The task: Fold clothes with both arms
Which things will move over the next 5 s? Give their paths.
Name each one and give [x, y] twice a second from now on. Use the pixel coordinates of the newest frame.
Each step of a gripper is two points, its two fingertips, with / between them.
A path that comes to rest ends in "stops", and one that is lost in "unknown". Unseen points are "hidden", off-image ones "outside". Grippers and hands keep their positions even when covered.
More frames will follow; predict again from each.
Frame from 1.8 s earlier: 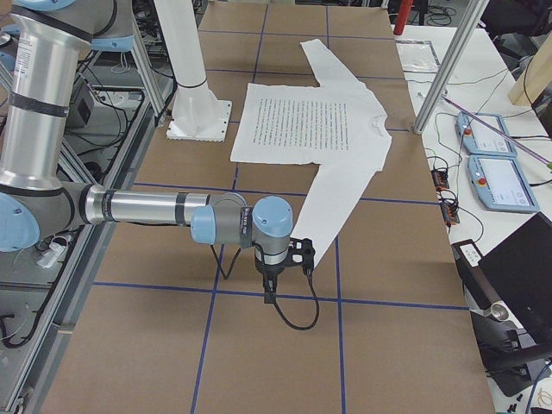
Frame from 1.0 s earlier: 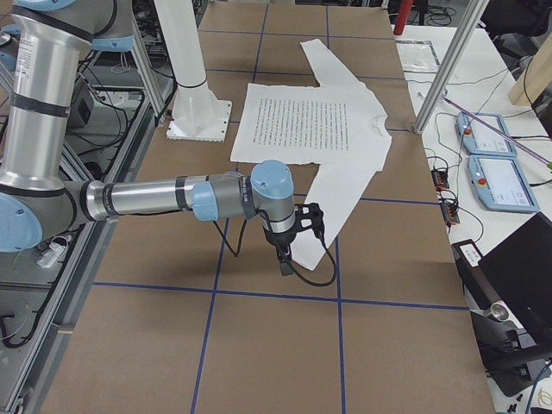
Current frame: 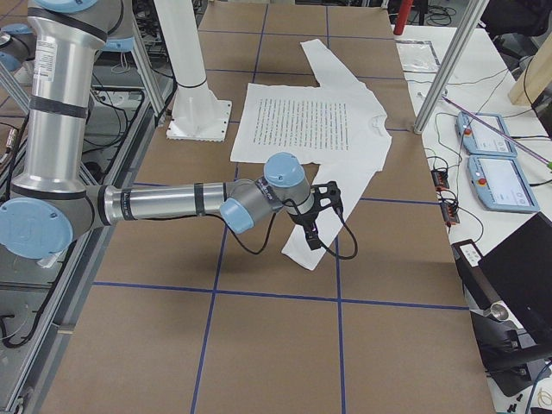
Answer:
white long-sleeve printed shirt: [320, 140] [320, 140] [320, 140] [320, 140] [320, 140] [320, 140] [320, 139] [320, 138] [319, 133] [318, 128] [316, 123]
robot's right gripper: [311, 221]/[318, 247] [312, 232]/[314, 256] [312, 247]/[313, 267] [310, 253]/[311, 271] [308, 256]/[309, 271] [307, 258]/[308, 271] [308, 261]/[309, 262] [315, 243]/[315, 243] [327, 194]/[327, 194] [345, 137]/[345, 137] [352, 89]/[352, 89]

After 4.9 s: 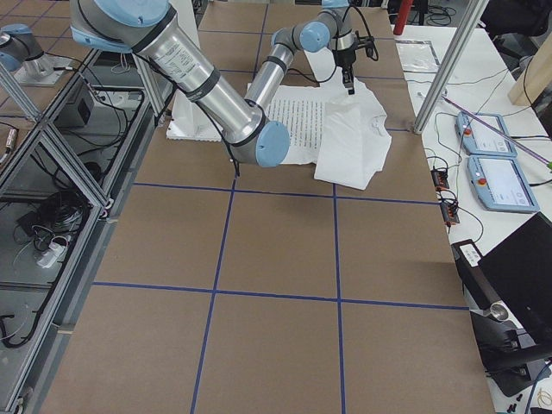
robot's left gripper: outside outside outside outside outside outside outside/[313, 6] [315, 18]/[305, 23] [311, 30]/[300, 36] [309, 37]/[298, 43] [306, 42]/[298, 47]
robot's right gripper: [352, 96]/[352, 96] [349, 77]/[349, 77] [335, 65]/[335, 65] [332, 61]/[331, 67] [334, 54]/[331, 67] [350, 68]/[348, 81] [356, 97]/[360, 113] [338, 149]/[348, 168] [326, 170]/[336, 193] [325, 173]/[334, 195] [324, 175]/[334, 197]

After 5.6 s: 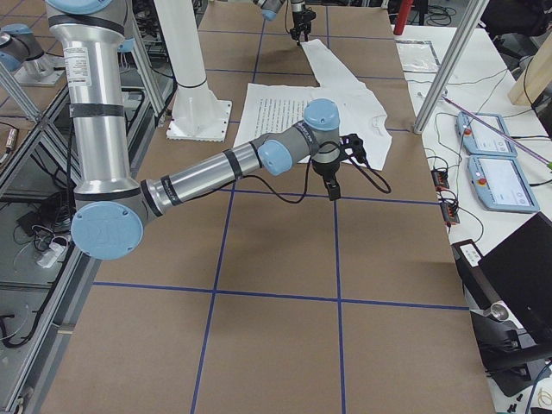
robot's left gripper: [305, 44]/[298, 48] [305, 45]/[300, 47] [309, 44]/[309, 44] [324, 41]/[324, 42] [340, 45]/[340, 45] [348, 67]/[348, 67] [342, 96]/[342, 97] [326, 122]/[326, 122] [322, 120]/[318, 123] [327, 92]/[320, 96] [332, 64]/[322, 67]
robot's right gripper: [324, 176]/[333, 198] [324, 175]/[333, 198] [323, 174]/[333, 196] [323, 173]/[333, 196] [323, 174]/[333, 196] [324, 174]/[333, 197] [324, 175]/[333, 197] [324, 176]/[333, 199] [328, 168]/[336, 191] [331, 133]/[335, 152] [325, 112]/[326, 126]

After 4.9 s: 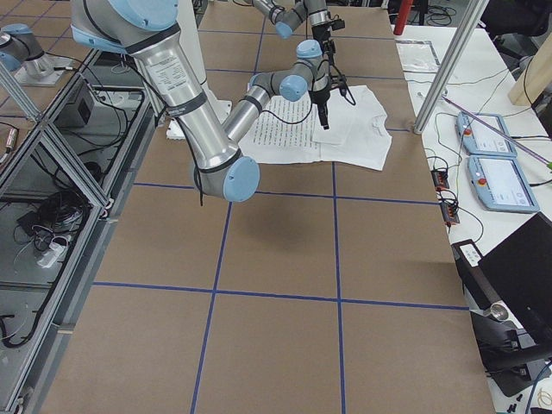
robot's left gripper: [331, 67]/[322, 70] [331, 60]/[321, 64] [331, 60]/[321, 63] [331, 60]/[321, 64] [331, 61]/[321, 64] [330, 61]/[320, 65] [330, 61]/[320, 64] [313, 62]/[306, 64] [286, 62]/[281, 65] [259, 75]/[257, 80] [250, 83]/[248, 89]
robot's right gripper: [326, 114]/[327, 129] [322, 114]/[322, 126] [321, 126]/[322, 137] [318, 135]/[319, 145] [317, 144]/[319, 153] [317, 149]/[321, 157] [315, 145]/[319, 155] [302, 128]/[304, 142] [279, 133]/[278, 151] [259, 140]/[256, 158] [257, 141]/[254, 158]

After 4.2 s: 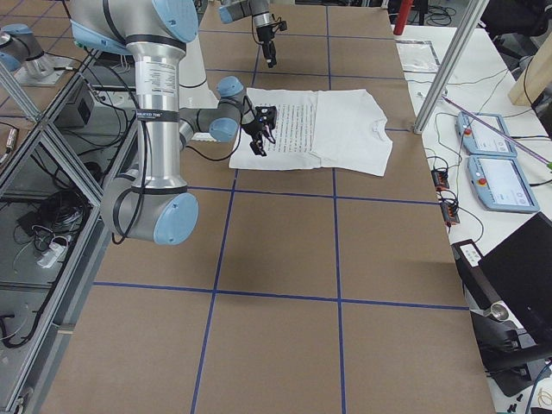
robot's left gripper: [275, 67]/[271, 70] [253, 79]/[251, 85] [250, 85]/[248, 91] [250, 88]/[248, 93] [250, 89]/[248, 94] [249, 91]/[248, 95] [249, 93]/[249, 94] [251, 90]/[251, 90] stops
robot's right gripper: [268, 138]/[266, 155] [257, 141]/[254, 158] [257, 141]/[254, 159] [257, 141]/[254, 159] [257, 142]/[254, 159] [257, 142]/[254, 159] [257, 142]/[254, 159] [255, 143]/[252, 160] [246, 142]/[242, 159] [242, 153]/[239, 164] [239, 156]/[236, 167]

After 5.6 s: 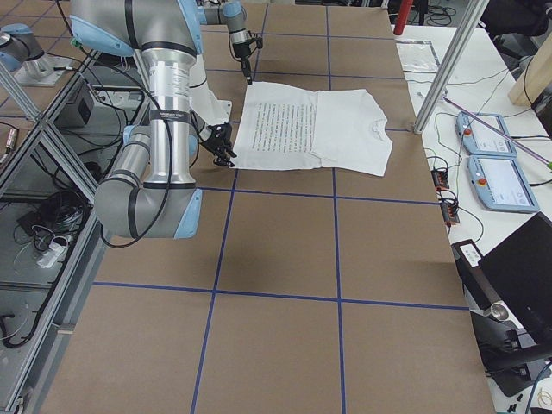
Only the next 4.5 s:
white long-sleeve printed shirt: [312, 129] [312, 129] [312, 129] [309, 127] [305, 123] [305, 122] [310, 123] [315, 125] [321, 126] [326, 128]
robot's left gripper: [250, 86]/[250, 86] [250, 86]/[250, 86] [250, 85]/[250, 86] [250, 85]/[250, 85] [248, 74]/[248, 74] [244, 46]/[244, 46] [263, 46]/[263, 46] [297, 47]/[297, 47] [325, 52]/[325, 52] [340, 72]/[340, 72]
robot's right gripper: [236, 158]/[234, 167] [234, 160]/[232, 169] [234, 162]/[233, 169] [234, 165]/[234, 166] [231, 145]/[231, 146] [231, 117]/[231, 118] [256, 104]/[256, 105] [294, 109]/[294, 110] [326, 119]/[326, 119] [342, 132]/[342, 133]

